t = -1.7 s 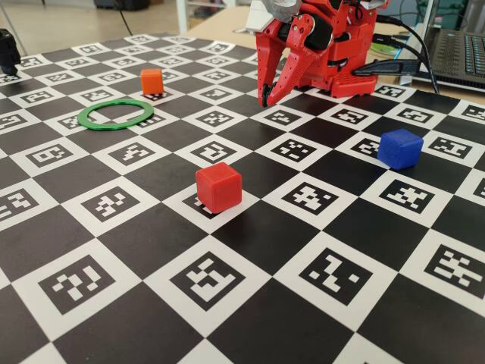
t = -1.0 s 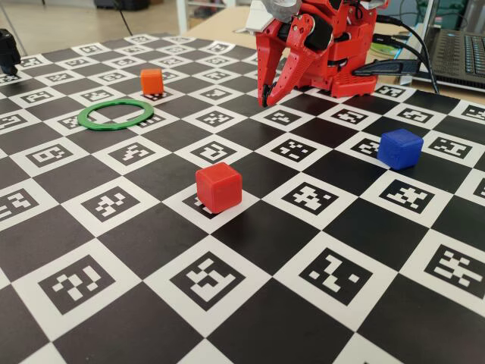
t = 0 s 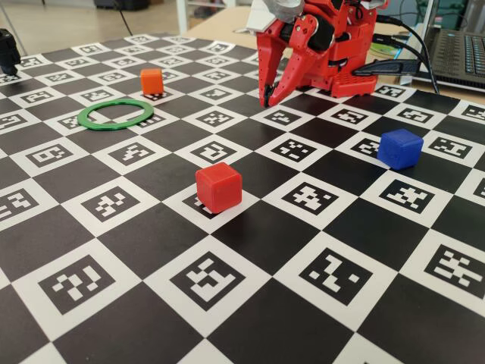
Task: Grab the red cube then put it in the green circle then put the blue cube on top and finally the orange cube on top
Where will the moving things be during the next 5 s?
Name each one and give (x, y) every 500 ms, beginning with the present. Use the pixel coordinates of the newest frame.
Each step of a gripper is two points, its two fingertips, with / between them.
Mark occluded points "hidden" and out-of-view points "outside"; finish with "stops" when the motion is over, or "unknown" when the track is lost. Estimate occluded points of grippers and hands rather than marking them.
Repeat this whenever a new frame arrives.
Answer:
red cube: (219, 187) (219, 187) (219, 187) (219, 187) (219, 187) (219, 187) (219, 187) (219, 187) (220, 187) (207, 153) (175, 69)
red robot gripper: (271, 105)/(264, 106) outside outside outside outside (189, 170)/(271, 143) (166, 204)/(252, 174) (169, 215)/(244, 187) (188, 210)/(243, 188) (187, 172)/(228, 155) (156, 85)/(191, 72)

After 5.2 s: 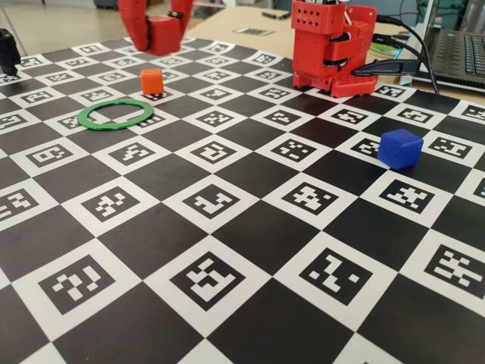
red cube: (161, 35) (127, 44) (109, 62) (114, 86) (113, 98) (113, 103) stops
red robot gripper: (143, 50)/(177, 39) (111, 58)/(142, 49) (93, 75)/(123, 67) (99, 100)/(128, 90) (98, 110)/(128, 102) (98, 115)/(128, 106) (96, 118)/(130, 108) (83, 118)/(131, 105) (72, 102)/(130, 88) outside (286, 0)/(318, 11)

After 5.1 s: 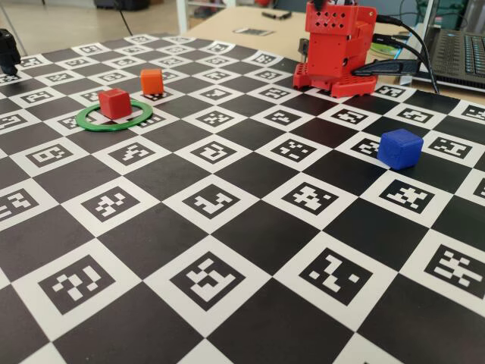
red robot gripper: (286, 0)/(318, 11) (399, 50)/(418, 42) (388, 88)/(421, 80) (385, 130)/(421, 118) (382, 163)/(415, 143) (366, 170)/(410, 147) (360, 169)/(416, 152) (356, 168)/(421, 158) (344, 168)/(415, 158) (337, 169)/(407, 153) (359, 171)/(401, 150)

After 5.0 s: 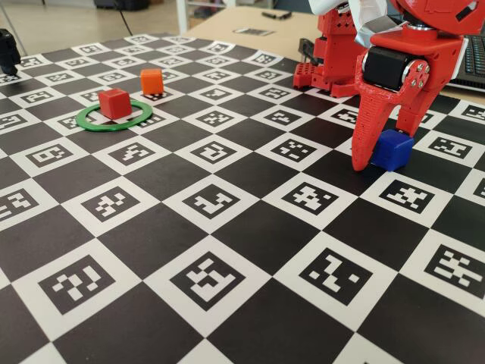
blue cube: (391, 150) (389, 152) (309, 112) (239, 82) (184, 67) (129, 52) (115, 66) (108, 76) (111, 80) stops
red robot gripper: (359, 171)/(401, 150) (366, 168)/(397, 149) (287, 128)/(322, 110) (219, 98)/(255, 81) (166, 83)/(200, 68) (112, 67)/(145, 56) (98, 81)/(130, 69) (91, 90)/(124, 79) (93, 96)/(126, 85) (81, 85)/(127, 77) (74, 57)/(137, 52)

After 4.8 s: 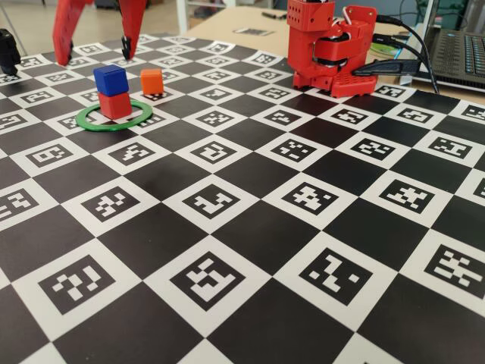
orange cube: (152, 81) (152, 81) (152, 81) (152, 81) (152, 81) (152, 81) (151, 81) (151, 81) (153, 77) (132, 32) (124, 17)
red robot gripper: (64, 65)/(128, 60) (90, 44)/(150, 41) (114, 37)/(169, 36) (122, 75)/(175, 69) (119, 83)/(174, 80) (119, 81)/(178, 82) (123, 82)/(176, 84) (131, 87)/(168, 86) (139, 84)/(168, 82) (115, 41)/(148, 39) (104, 27)/(141, 20)

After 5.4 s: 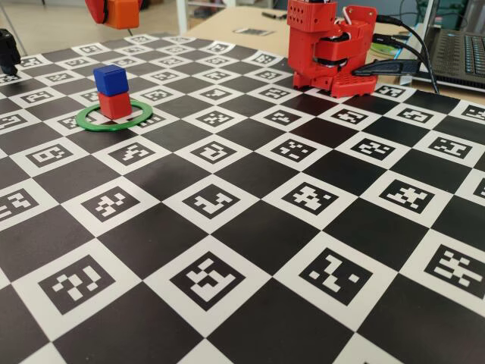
orange cube: (121, 14) (113, 34) (110, 44) (108, 50) (106, 53) (104, 56) stops
red robot gripper: (100, 23)/(138, 13) (93, 44)/(128, 35) (90, 55)/(125, 47) (88, 60)/(123, 52) (84, 63)/(122, 55) (81, 66)/(121, 58) outside outside (173, 75)/(194, 74) (219, 99)/(221, 97) (242, 112)/(239, 111)

